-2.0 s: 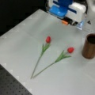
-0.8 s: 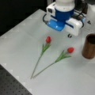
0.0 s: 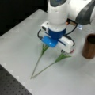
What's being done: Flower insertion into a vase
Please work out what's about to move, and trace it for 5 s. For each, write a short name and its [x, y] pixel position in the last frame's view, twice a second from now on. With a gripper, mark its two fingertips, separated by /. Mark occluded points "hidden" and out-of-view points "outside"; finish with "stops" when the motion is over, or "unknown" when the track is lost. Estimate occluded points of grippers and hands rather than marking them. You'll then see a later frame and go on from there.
gripper: [52, 44]/[62, 51] [50, 51]/[59, 58] [49, 52]/[59, 59] [49, 54]/[59, 61] [49, 57]/[58, 64] [49, 59]/[58, 66] [49, 60]/[58, 68] [49, 62]/[56, 67] [52, 64]/[53, 65] [53, 64]/[53, 64] [53, 61]/[53, 61]

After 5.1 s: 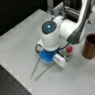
gripper: [53, 60]/[53, 60] [54, 57]/[54, 57] [53, 56]/[56, 58] [51, 56]/[59, 62] [50, 59]/[59, 66] [49, 60]/[57, 68] [48, 61]/[56, 69] [48, 62]/[57, 69] [51, 64]/[55, 68] [52, 66]/[53, 66] [53, 64]/[53, 65]

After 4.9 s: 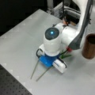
red tulip with green stem: [55, 63] [56, 59] [58, 53] [60, 42] [61, 33] [63, 26] [72, 20] [84, 19] [93, 23] hidden hidden
gripper: [53, 65]/[53, 65] [54, 61]/[54, 62] [55, 56]/[55, 56] [57, 45]/[57, 45] [58, 36]/[58, 37] [60, 29]/[61, 29] [68, 23]/[68, 24] [82, 19]/[83, 20] outside outside outside

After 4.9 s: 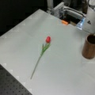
red tulip with green stem: hidden hidden [93, 38] [93, 40] [93, 38] [93, 39] [93, 40] hidden hidden hidden hidden
gripper: outside outside outside outside outside outside outside outside outside outside [92, 32]/[92, 33]

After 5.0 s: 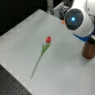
gripper: [92, 32]/[92, 33] [92, 33]/[92, 33] [92, 33]/[93, 34] [89, 32]/outside [86, 31]/outside [86, 31]/outside [85, 32]/outside [75, 35]/[88, 42] [65, 29]/[77, 35] [61, 31]/[73, 37] [57, 32]/[69, 37]

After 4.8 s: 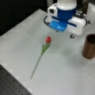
gripper: [59, 32]/[71, 37] [53, 35]/[65, 40] [49, 37]/[62, 42] [49, 37]/[62, 42] [49, 37]/[62, 42] [49, 37]/[62, 42] [49, 37]/[62, 42] [49, 37]/[62, 42] [49, 37]/[62, 42] [49, 37]/[62, 42] [50, 37]/[62, 42]

